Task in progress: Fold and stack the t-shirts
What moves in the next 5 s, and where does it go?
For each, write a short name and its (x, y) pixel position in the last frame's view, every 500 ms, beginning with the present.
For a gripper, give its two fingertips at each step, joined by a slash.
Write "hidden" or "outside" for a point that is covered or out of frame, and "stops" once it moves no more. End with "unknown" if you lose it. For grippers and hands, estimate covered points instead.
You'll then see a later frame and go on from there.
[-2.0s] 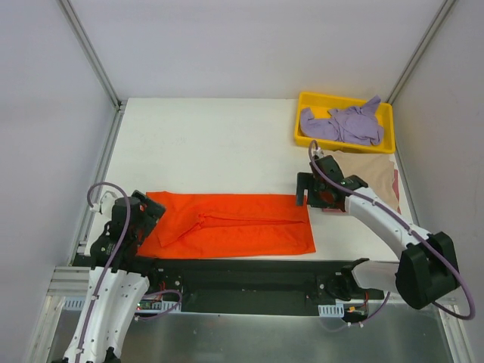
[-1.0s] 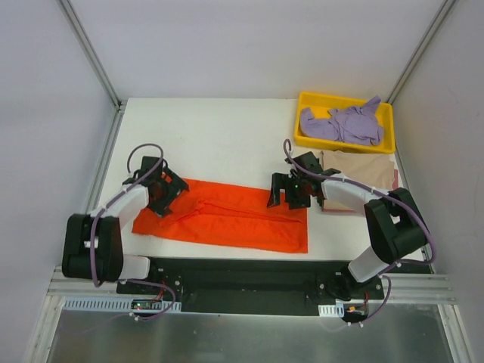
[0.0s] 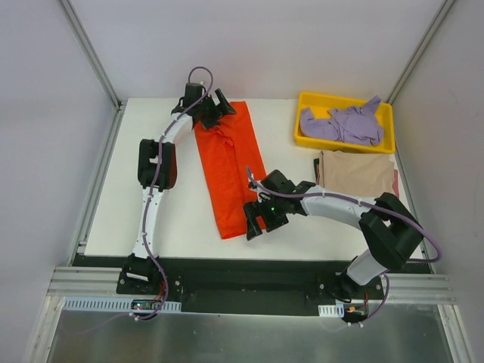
orange t-shirt: (233, 170) (233, 170) (232, 169) (232, 170) (231, 169) (231, 169) (231, 169) (232, 172) (232, 180) (229, 171) (228, 162)
robot's left gripper: (220, 121)/(235, 110) (220, 98)/(237, 92) (235, 142)/(251, 135) (237, 140)/(253, 135) (215, 197)/(237, 196) (214, 234)/(225, 231) (225, 234)/(226, 234) (224, 237)/(224, 237) (218, 251)/(219, 251) (213, 210)/(214, 210) (205, 181)/(206, 181)
robot's right gripper: (248, 238)/(266, 230) (254, 220)/(274, 214) (266, 221)/(287, 219) (270, 213)/(291, 212) (270, 213)/(291, 213) (269, 221)/(289, 222) (269, 219)/(285, 221) (276, 224)/(276, 224) (275, 240)/(275, 240) (261, 197)/(261, 197) (256, 164)/(256, 164)

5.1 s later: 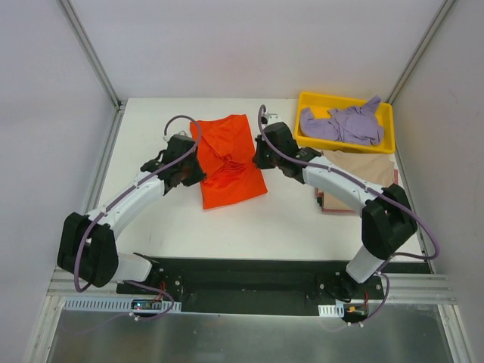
orange t-shirt: (228, 161) (228, 160) (228, 160) (228, 160) (228, 160) (228, 165) (229, 176) (231, 184) stops
robot's left gripper: (204, 176)/(205, 176) (204, 168)/(205, 168) (198, 169)/(204, 167) (195, 172)/(215, 161) (208, 167)/(227, 156) (201, 165)/(221, 154) (195, 180)/(217, 171) (194, 220)/(215, 213) (202, 236)/(208, 233) (210, 231)/(210, 231) (210, 231)/(211, 230)
robot's right gripper: (255, 159)/(255, 159) (254, 155)/(254, 155) (252, 154)/(254, 154) (240, 162)/(260, 162) (234, 169)/(252, 170) (237, 181)/(255, 183) (242, 208)/(261, 207) (262, 203)/(281, 203) (262, 218)/(281, 222) (259, 215)/(272, 219) (270, 218)/(270, 218)

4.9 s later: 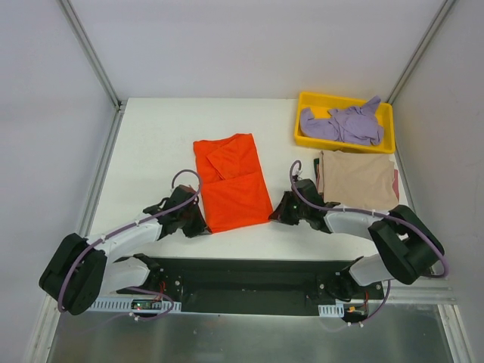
orange t-shirt: (231, 183) (238, 193) (249, 213) (250, 210) (251, 204) (251, 197) (251, 194) stops
robot's left gripper: (210, 231)/(210, 230) (212, 227)/(212, 227) (210, 221)/(210, 221) (210, 202)/(211, 202) (213, 180)/(214, 180) (220, 169)/(220, 169) (221, 168)/(221, 168) (210, 165)/(231, 158) (225, 166)/(245, 158) (221, 171)/(241, 163) (191, 161)/(215, 153)
robot's right gripper: (270, 218)/(270, 218) (273, 224)/(273, 224) (279, 230)/(279, 230) (287, 215)/(287, 215) (289, 194)/(289, 194) (291, 184)/(291, 184) (287, 181)/(287, 181) (278, 170)/(297, 178) (261, 169)/(276, 176) (259, 168)/(274, 176) (277, 157)/(296, 161)

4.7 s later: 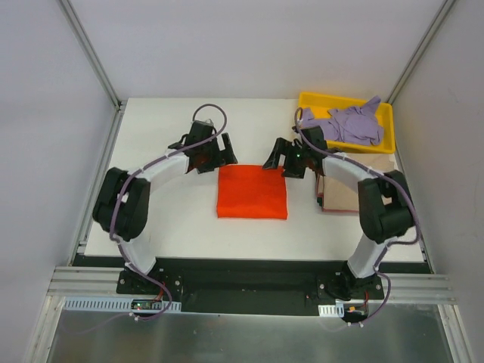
orange t-shirt: (252, 192) (252, 192) (252, 192) (252, 191) (253, 191) (272, 187) (297, 177) (314, 167) (326, 160) (337, 160) (344, 164)
robot's left gripper: (215, 168)/(237, 161) (177, 180)/(201, 171) (175, 205)/(198, 195) stops
robot's right gripper: (264, 167)/(281, 174) (275, 175)/(295, 181) (269, 197)/(290, 201) (268, 199)/(286, 199) (267, 197)/(269, 197) (296, 188)/(297, 188) (318, 171)/(318, 171) (331, 159)/(332, 159) (338, 152)/(339, 152) (356, 152)/(357, 152) (359, 156)/(359, 156)

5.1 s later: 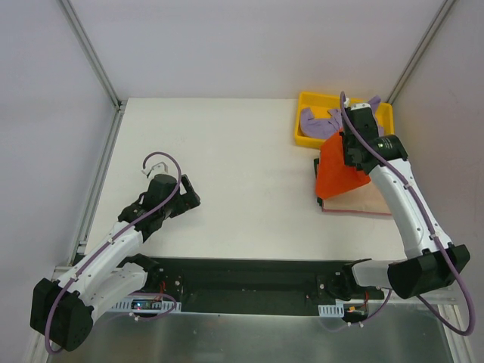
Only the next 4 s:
orange t-shirt: (344, 165) (347, 173) (351, 175) (355, 175) (357, 176) stops
robot's right gripper: (359, 158)/(359, 158) (371, 170)/(371, 170) (377, 174)/(379, 174) (371, 178)/(398, 180) (360, 163)/(388, 170) (359, 164)/(383, 173) (360, 161)/(383, 168) (362, 165)/(388, 176) unknown

